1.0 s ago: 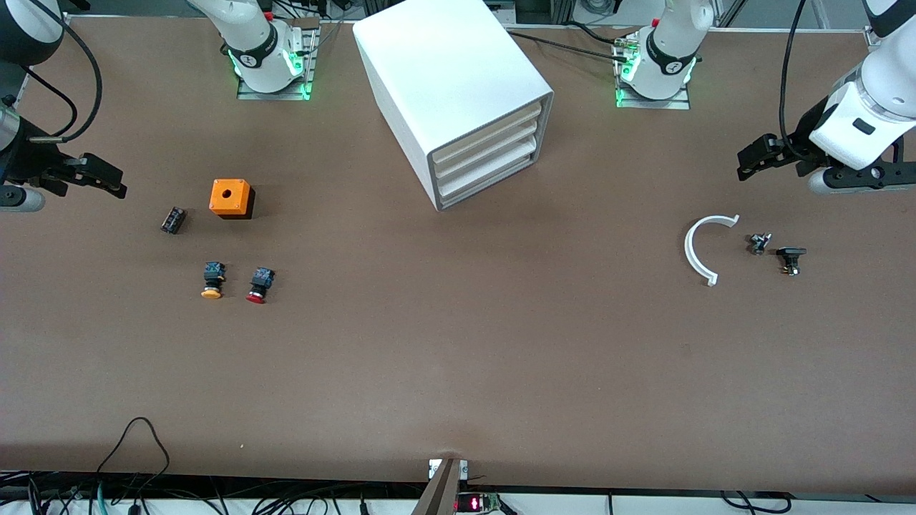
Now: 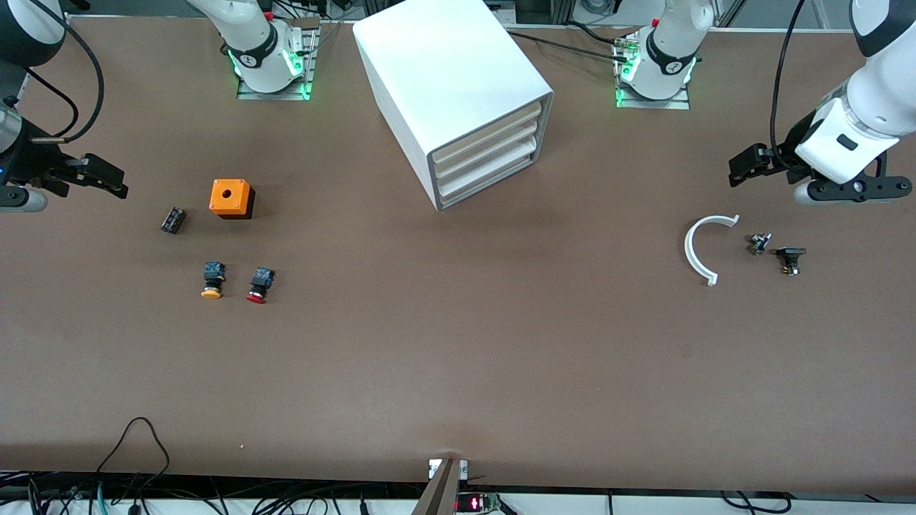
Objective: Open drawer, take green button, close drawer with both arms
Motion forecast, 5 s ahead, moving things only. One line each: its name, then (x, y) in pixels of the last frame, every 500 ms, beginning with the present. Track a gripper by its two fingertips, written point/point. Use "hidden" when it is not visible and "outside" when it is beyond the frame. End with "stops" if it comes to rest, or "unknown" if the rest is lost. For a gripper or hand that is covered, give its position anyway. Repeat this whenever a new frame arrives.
white bottom drawer: (467, 147) (467, 147) (467, 147) (467, 147) (467, 147) (478, 161) (493, 177) (502, 188) stops
robot's left gripper: (734, 181)/(786, 179) (700, 196)/(749, 195) (588, 202)/(619, 205) (517, 184)/(542, 189) (494, 168)/(517, 174) (492, 164)/(506, 167) (513, 196)/(522, 198) (529, 225)/(545, 227) (618, 254)/(643, 260) (716, 199)/(758, 212) (726, 163)/(782, 166)
robot's right gripper: (69, 192)/(123, 194) (76, 193)/(129, 195) (106, 207)/(157, 205) (158, 226)/(207, 220) (228, 243)/(275, 230) (284, 251)/(329, 232) (335, 263)/(378, 239) (392, 263)/(430, 233) (436, 239)/(456, 199) (483, 232)/(485, 192) (497, 230)/(492, 193)

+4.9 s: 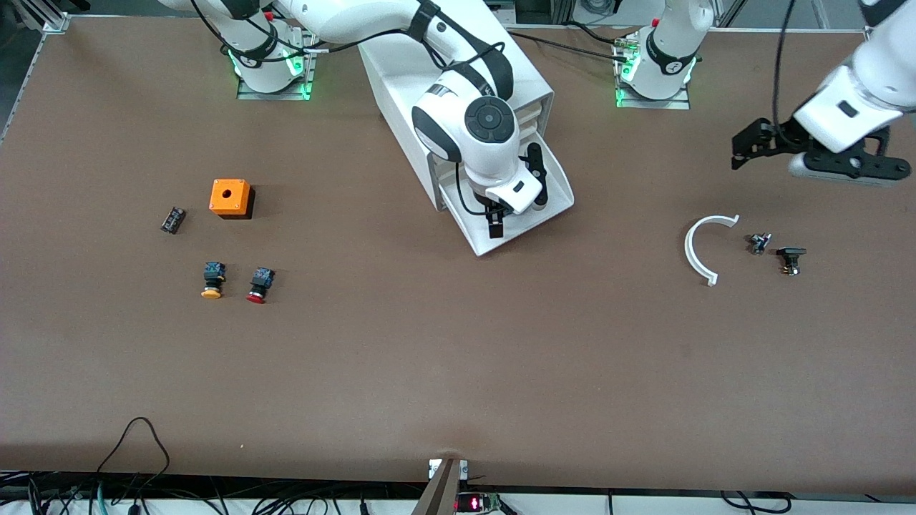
white bottom drawer: (504, 190) (504, 190) (504, 190) (504, 190) (504, 190) (504, 190) (504, 190) (504, 190) (503, 189) (476, 158) (467, 147)
green push button: hidden hidden hidden hidden hidden hidden hidden (368, 303) (322, 299) (313, 291) (311, 289)
robot's left gripper: (735, 165)/(790, 171) (737, 165)/(793, 166) (739, 169)/(796, 170) (739, 170)/(795, 171) (738, 171)/(795, 172) (734, 171)/(791, 172) (690, 205)/(738, 208) (601, 263)/(640, 257) (538, 251)/(573, 243) (500, 204)/(533, 197) (490, 182)/(525, 177)
robot's right gripper: (494, 231)/(491, 193) (500, 230)/(495, 194) (502, 228)/(496, 193) (501, 225)/(496, 198) (500, 221)/(497, 205) (508, 217)/(507, 201) (460, 242)/(469, 227) (340, 296)/(358, 288) (308, 291)/(326, 289) (298, 282)/(315, 281) (280, 279)/(317, 283)

